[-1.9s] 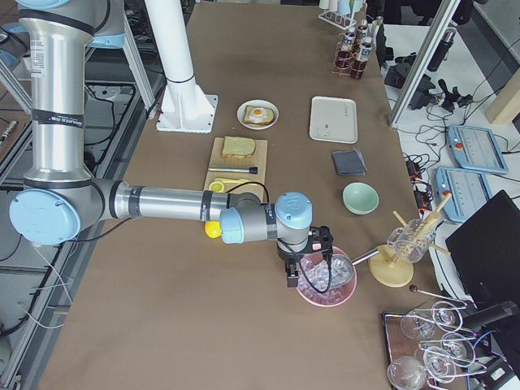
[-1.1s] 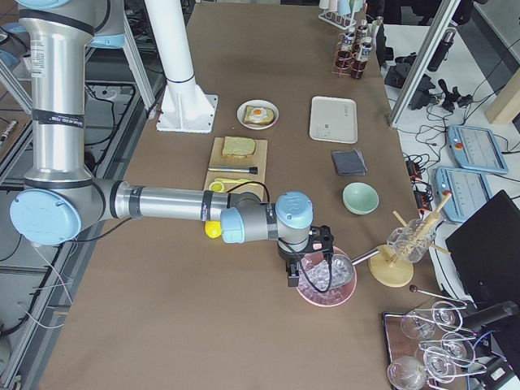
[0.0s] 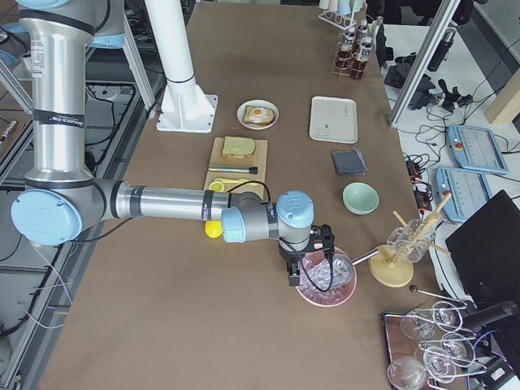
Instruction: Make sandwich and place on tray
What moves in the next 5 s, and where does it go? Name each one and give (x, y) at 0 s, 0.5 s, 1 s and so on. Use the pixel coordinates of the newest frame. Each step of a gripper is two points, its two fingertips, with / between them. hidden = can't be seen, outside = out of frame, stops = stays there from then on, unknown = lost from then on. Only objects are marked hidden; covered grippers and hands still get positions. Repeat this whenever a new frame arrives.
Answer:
robot's left gripper: outside outside outside outside outside outside outside outside outside (297, 3)/(298, 8) (293, 17)/(295, 22)
robot's right gripper: (290, 253)/(292, 280) (290, 252)/(293, 280) (290, 252)/(292, 280) (290, 252)/(292, 280) (290, 252)/(293, 279) (293, 249)/(296, 277) (294, 248)/(297, 276) (295, 240)/(299, 267) (294, 192)/(299, 215) (289, 157)/(291, 179) (271, 134)/(271, 154)

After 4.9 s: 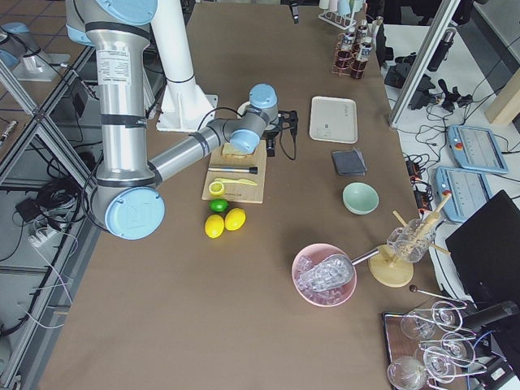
plain bread slice: (239, 147) (239, 147) (239, 147) (239, 147) (239, 146) (239, 146) (244, 138) (253, 123) (257, 114) stops
robot's left gripper: (293, 16)/(295, 21) (290, 24)/(292, 29) stops
robot's right gripper: (273, 136)/(274, 156) (252, 132)/(251, 150) (238, 138)/(237, 155) (236, 146)/(235, 157) (236, 148)/(235, 160) (236, 154)/(235, 155) (238, 145)/(238, 146) (244, 125)/(244, 126) (251, 105)/(251, 106) (253, 104)/(253, 104) (256, 111)/(255, 112)

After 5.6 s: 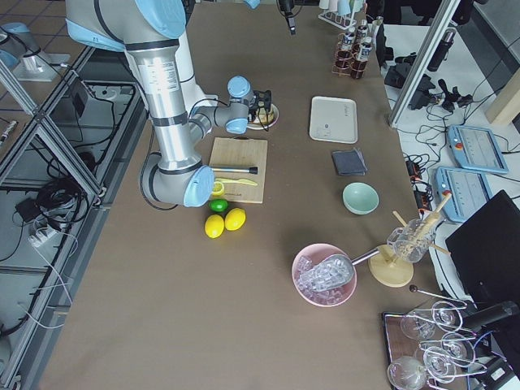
plain bread slice: (258, 110) (258, 110) (258, 110) (258, 110) (258, 110) (258, 110) (258, 110) (258, 110) (258, 110) (261, 109) (271, 102)
round white plate: (258, 115) (258, 115) (258, 115) (258, 115) (258, 115) (258, 115) (258, 115) (258, 115) (258, 115) (260, 114) (270, 108)
bread slice with fried egg: (258, 115) (258, 115) (258, 115) (258, 115) (258, 115) (258, 115) (258, 115) (258, 115) (258, 115) (261, 115) (271, 108)
robot's left gripper: (290, 27)/(292, 33) (291, 28)/(293, 33) (289, 38)/(293, 41) (280, 60)/(283, 64) (267, 74)/(270, 78) (255, 88)/(256, 91) (254, 95)/(255, 97) (256, 99)/(257, 101) (258, 100)/(258, 102) (258, 101)/(258, 103) (262, 99)/(262, 99)
robot's right gripper: (255, 113)/(255, 115) (260, 100)/(259, 117) (273, 107)/(271, 127) (280, 130)/(276, 152) (277, 148)/(273, 170) (277, 156)/(274, 179) stops

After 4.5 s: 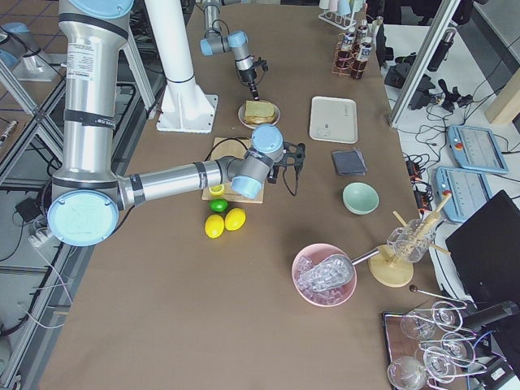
plain bread slice: (260, 110) (271, 103) (283, 97) (306, 102) (330, 106) (335, 110) stops
round white plate: (259, 115) (270, 108) (282, 103) (306, 107) (330, 110) (335, 114) stops
bread slice with fried egg: (260, 115) (271, 108) (283, 103) (306, 107) (330, 111) (335, 115) stops
robot's left gripper: (258, 101)/(258, 103) (261, 99)/(262, 99) (275, 90)/(276, 90) (304, 91)/(304, 91) (323, 99)/(324, 99) (320, 104)/(320, 104) (320, 104)/(320, 104) (320, 101)/(326, 102) (312, 88)/(324, 89) (299, 53)/(307, 57) (304, 15)/(308, 22)
robot's right gripper: (278, 154)/(275, 177) (278, 153)/(275, 176) (278, 153)/(275, 176) (278, 152)/(274, 175) (278, 153)/(274, 176) (277, 154)/(274, 177) (277, 154)/(274, 177) (278, 153)/(274, 176) (278, 152)/(275, 175) (280, 157)/(276, 181) (285, 185)/(281, 209)

